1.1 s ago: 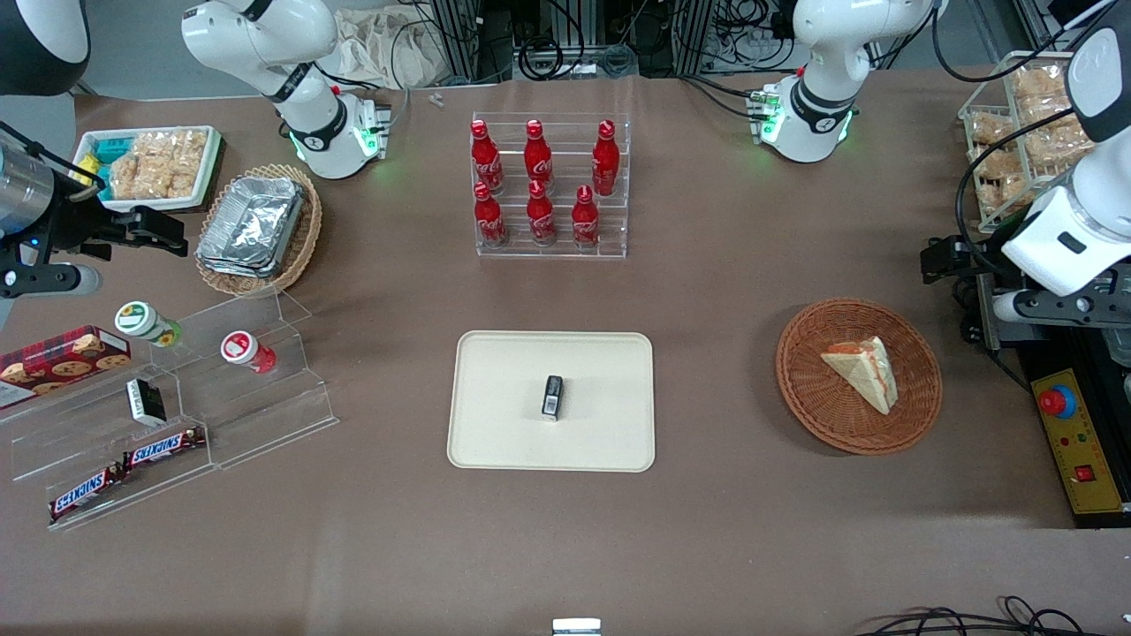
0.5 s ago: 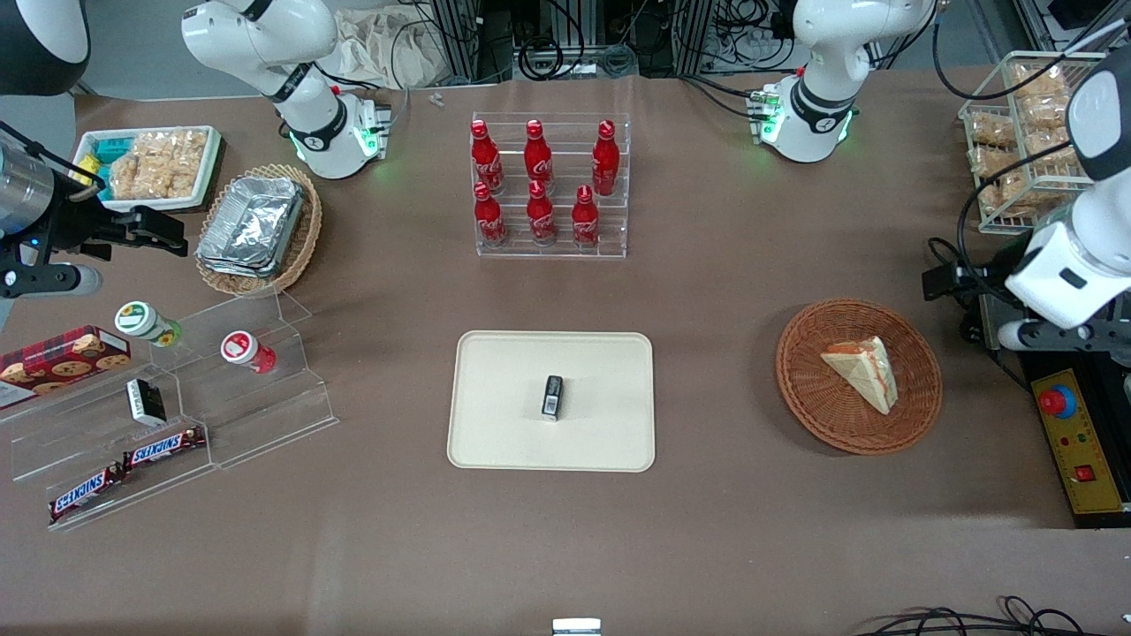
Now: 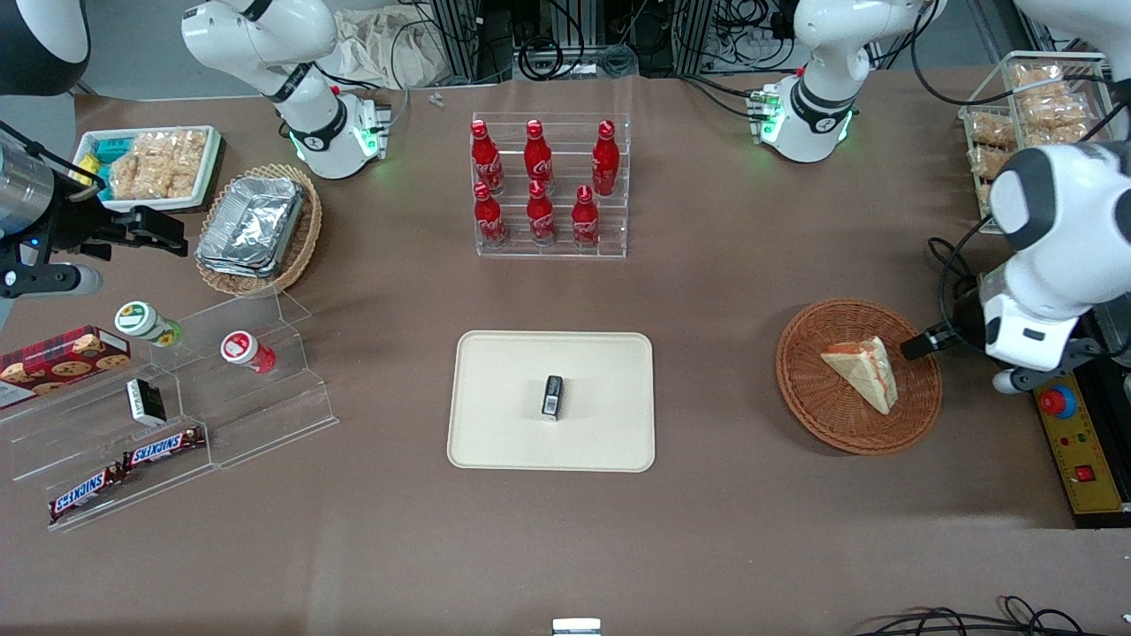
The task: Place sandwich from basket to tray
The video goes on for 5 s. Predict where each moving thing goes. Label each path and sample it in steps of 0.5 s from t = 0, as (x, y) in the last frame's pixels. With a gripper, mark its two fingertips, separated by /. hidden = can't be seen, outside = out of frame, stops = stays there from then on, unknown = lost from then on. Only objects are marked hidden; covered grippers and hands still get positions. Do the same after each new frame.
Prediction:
triangular sandwich: (862, 373) (862, 373) (863, 373) (864, 375) (866, 376) (880, 364) (810, 346) (691, 353) hidden (616, 401) (619, 401)
gripper: (909, 362)/(955, 338) (877, 372)/(911, 342) (870, 382)/(898, 349) (860, 385)/(887, 351) (861, 382)/(877, 364) (882, 366)/(889, 359) (827, 335)/(840, 329) (649, 343)/(661, 342) (617, 377)/(627, 377) (617, 397)/(632, 396) (614, 394)/(662, 391)

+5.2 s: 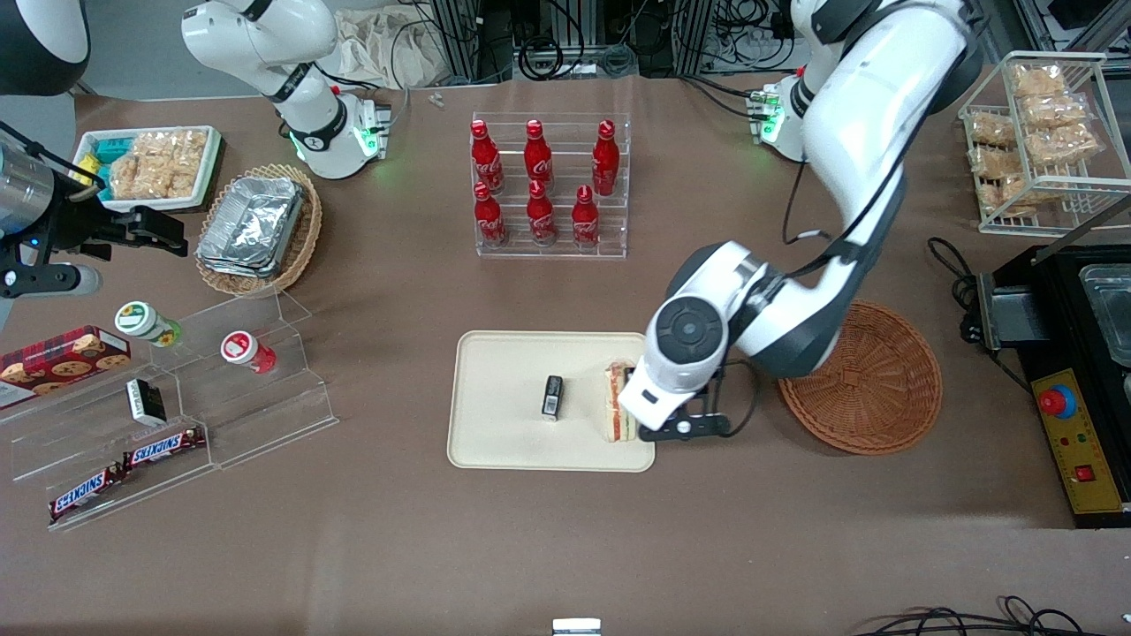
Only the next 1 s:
gripper: (648, 391)/(702, 385) (725, 350)/(786, 345) (789, 322)/(854, 317)

